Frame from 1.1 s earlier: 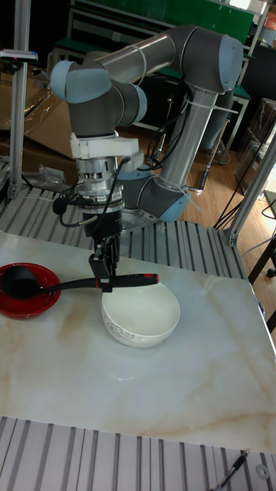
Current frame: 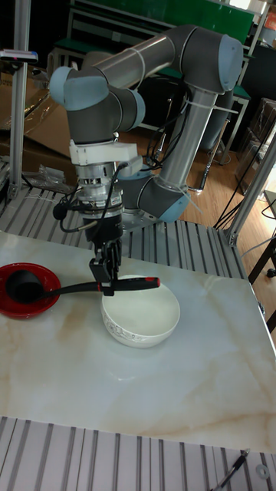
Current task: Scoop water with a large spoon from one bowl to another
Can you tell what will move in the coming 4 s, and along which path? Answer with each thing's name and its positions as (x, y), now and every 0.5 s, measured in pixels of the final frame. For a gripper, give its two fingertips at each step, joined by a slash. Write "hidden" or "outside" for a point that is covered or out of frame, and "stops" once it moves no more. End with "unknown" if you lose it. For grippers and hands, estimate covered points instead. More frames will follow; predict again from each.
black ladle with red accents: (71, 288) (69, 289) (65, 290) (58, 292) (53, 293) stops
robot gripper: (109, 295)/(112, 289) (106, 296)/(109, 290) (102, 296)/(105, 291) (98, 298)/(104, 288) (92, 295)/(102, 281) (87, 286)/(96, 275) (82, 275)/(86, 270) (79, 270)/(82, 268) (76, 267)/(79, 265)

